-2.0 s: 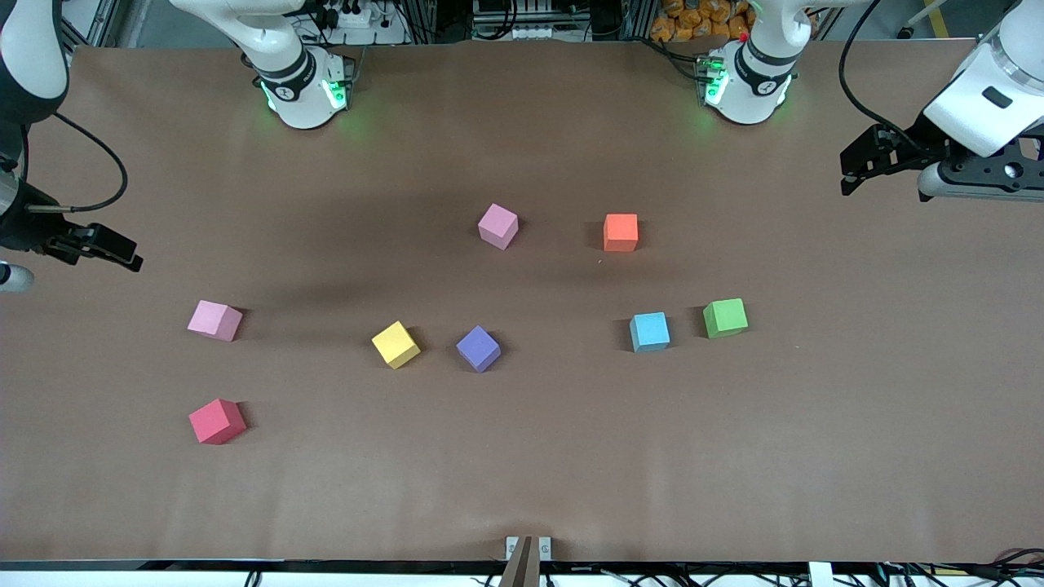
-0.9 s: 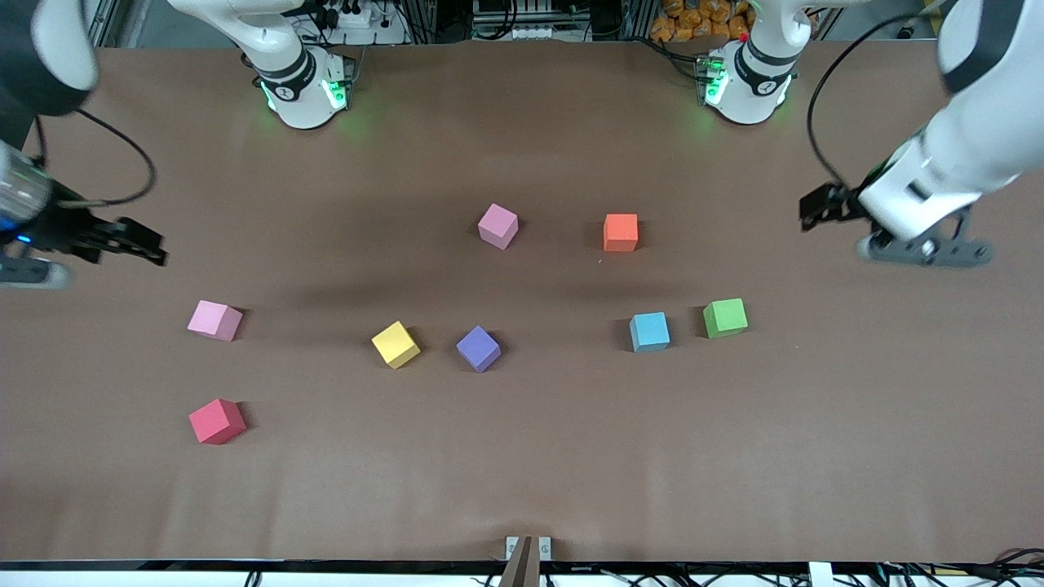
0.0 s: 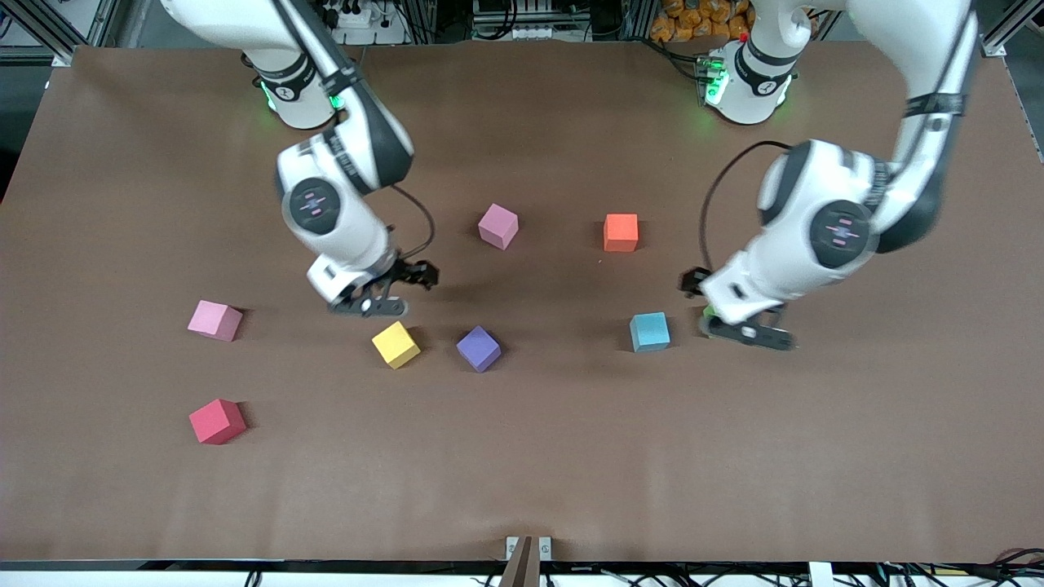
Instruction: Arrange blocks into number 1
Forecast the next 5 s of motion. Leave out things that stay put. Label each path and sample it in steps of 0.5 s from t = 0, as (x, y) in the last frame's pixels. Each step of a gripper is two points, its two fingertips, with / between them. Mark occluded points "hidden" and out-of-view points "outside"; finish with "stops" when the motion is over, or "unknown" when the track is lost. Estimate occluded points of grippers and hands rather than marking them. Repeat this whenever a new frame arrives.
robot's left gripper: (687, 294)/(737, 306) (671, 297)/(720, 309) (726, 326)/(774, 332) (726, 334)/(771, 327) (656, 338)/(701, 329) (617, 337)/(660, 328) (624, 342)/(667, 333) (627, 339)/(669, 330) (630, 337)/(661, 331) (628, 308)/(655, 304) (545, 217)/(572, 212)
robot's right gripper: (383, 283)/(428, 284) (447, 224)/(484, 241) (474, 212)/(509, 230) (479, 207)/(514, 224) (487, 222)/(510, 226) (481, 225)/(513, 226) (450, 244)/(493, 245) (383, 305)/(429, 294) (350, 356)/(395, 337) (365, 362)/(408, 346) (372, 361)/(413, 341)

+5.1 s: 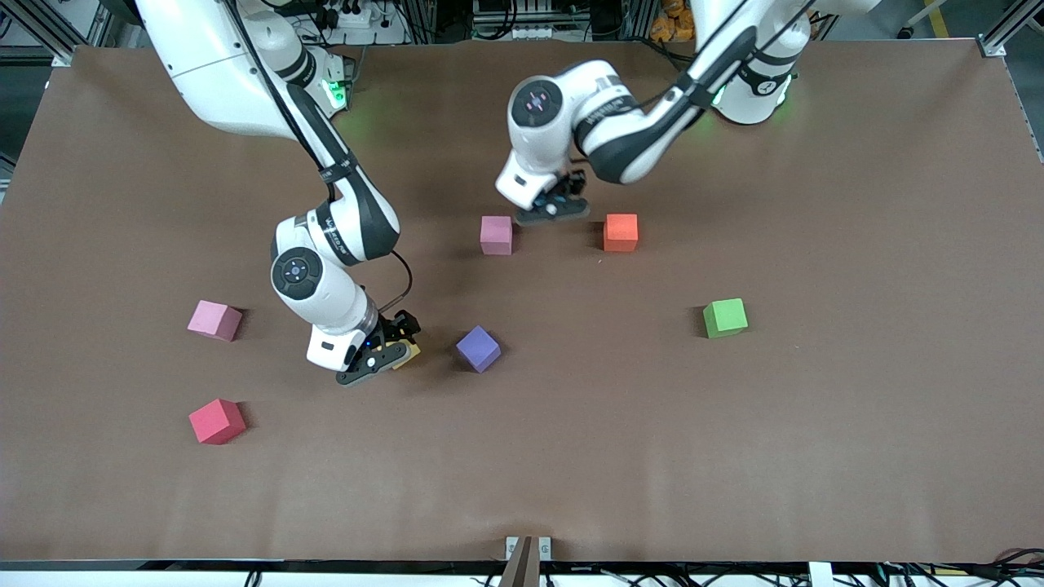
light blue block: hidden (502, 163) (507, 181) hidden hidden hidden hidden hidden hidden (502, 209) (502, 209)
yellow block: (396, 347) (396, 344) (393, 344) (383, 339) (372, 333) (372, 326) (378, 319) (385, 311) (394, 302) (404, 292) (431, 281)
robot's left gripper: (532, 203)/(558, 198) (489, 159)/(513, 160) (494, 177)/(518, 178) (488, 189)/(512, 189) (488, 200)/(512, 200) (486, 206)/(510, 206) (485, 207)/(509, 208) (486, 211)/(515, 212) (480, 210)/(520, 211) (480, 204)/(521, 204) (528, 228)/(572, 226)
robot's right gripper: (371, 362)/(411, 342) (381, 358)/(421, 337) (378, 360)/(414, 341) (376, 362)/(402, 351) (358, 349)/(385, 340) (356, 335)/(384, 331) (359, 329)/(386, 326) (376, 317)/(401, 314) (383, 305)/(409, 303) (387, 300)/(412, 299) (402, 292)/(427, 292)

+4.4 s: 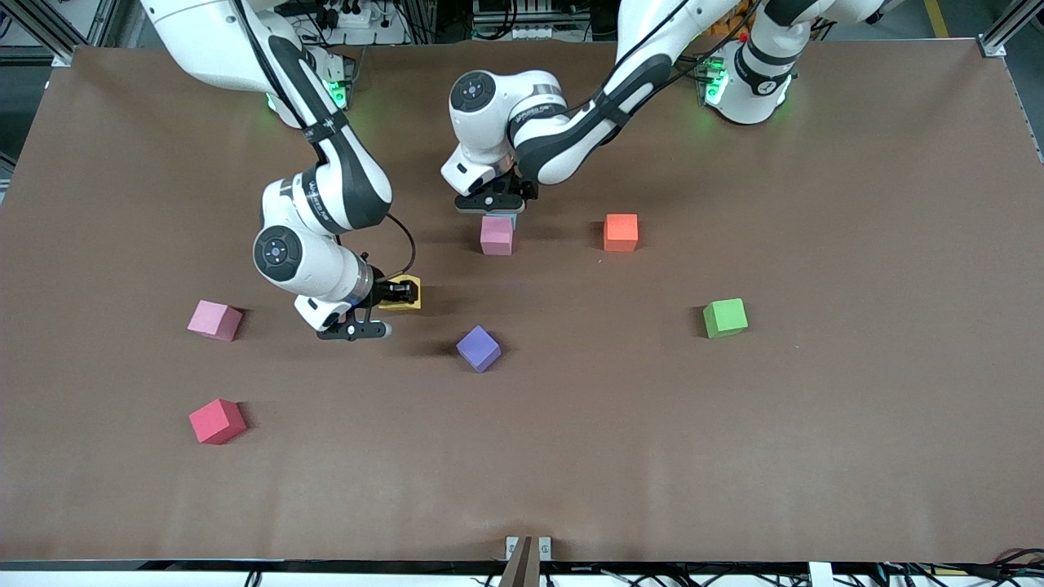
yellow block: (401, 293) (428, 283) (454, 272) (481, 261) (487, 260) stops
orange block: (620, 232) (620, 232) (620, 232) (620, 232) (620, 232) (620, 232) (620, 232) (620, 236) (587, 202) (555, 181) (532, 180)
robot's left gripper: (481, 204)/(522, 204) (519, 226)/(563, 223) (591, 230)/(636, 230) (599, 224)/(641, 224) (601, 225)/(643, 225) (602, 227)/(643, 227) (594, 230)/(633, 229) (601, 238)/(628, 239) (572, 211)/(599, 211) (527, 149)/(554, 149) (500, 166)/(526, 165)
robot's right gripper: (386, 300)/(412, 299) (397, 294)/(423, 294) (445, 273)/(470, 275) (466, 263)/(491, 266) (480, 264)/(505, 266) (471, 266)/(510, 269) (434, 302)/(468, 324) (451, 334)/(475, 367) (458, 333)/(482, 366) (463, 329)/(488, 359) (467, 335)/(488, 350)

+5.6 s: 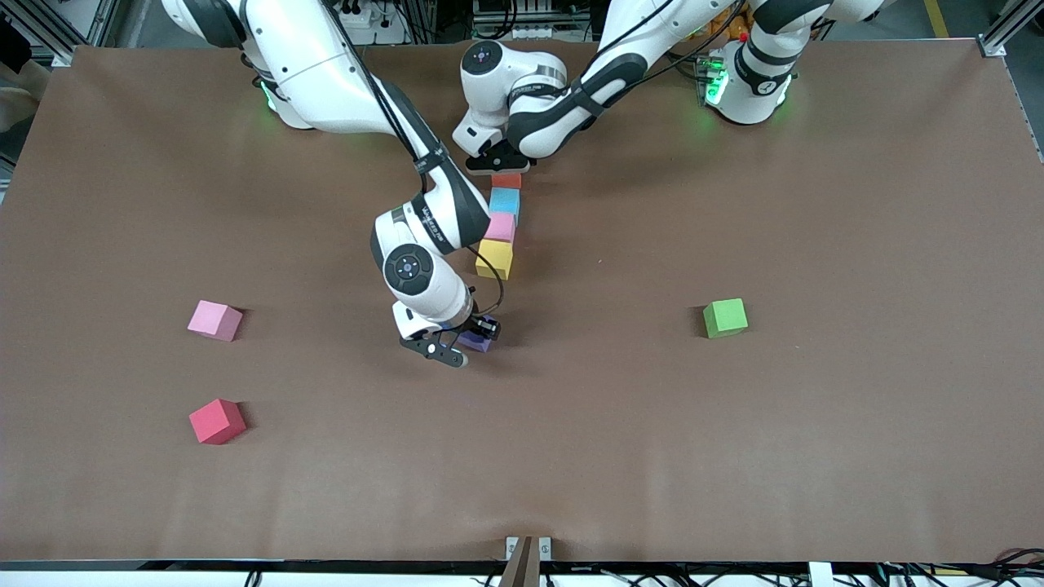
purple block: (476, 334) (477, 324) (478, 314) (483, 297) (487, 291) stops
robot's left gripper: (493, 172)/(519, 171) (493, 173)/(518, 172) (495, 176)/(521, 175) (494, 179)/(520, 178) (490, 183)/(516, 181) (494, 186)/(519, 184) (494, 185)/(525, 184) (496, 184)/(533, 182) (488, 176)/(527, 171) (480, 202)/(524, 193) (563, 293)/(612, 277)
robot's right gripper: (465, 325)/(489, 334) (458, 319)/(481, 327) (464, 307)/(487, 314) (473, 292)/(496, 298) (476, 285)/(500, 290) (479, 282)/(505, 288) (473, 278)/(512, 287) (430, 302)/(471, 310) (341, 323)/(390, 321) (224, 294)/(282, 288) (102, 260)/(164, 269)

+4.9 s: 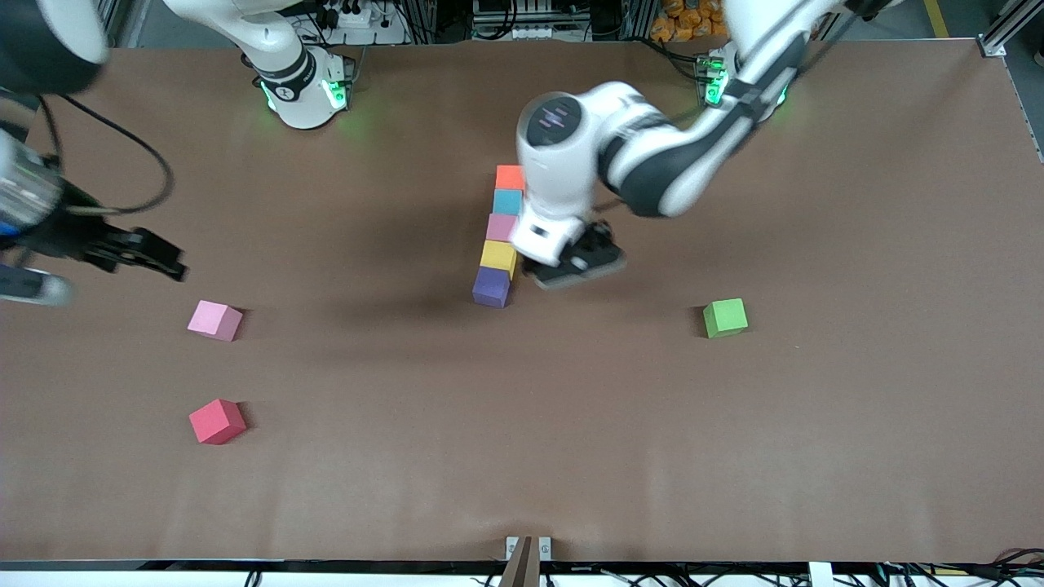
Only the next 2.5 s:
robot's left gripper: (541, 277)/(590, 263) (671, 349)/(720, 327) (719, 347)/(770, 326) (768, 304)/(823, 291) (842, 228)/(906, 219) (858, 209)/(929, 205)
robot's right gripper: (123, 268)/(185, 276) (52, 221)/(113, 234) (65, 222)/(125, 235) (66, 222)/(126, 235) (55, 224)/(117, 233) (52, 224)/(114, 232)

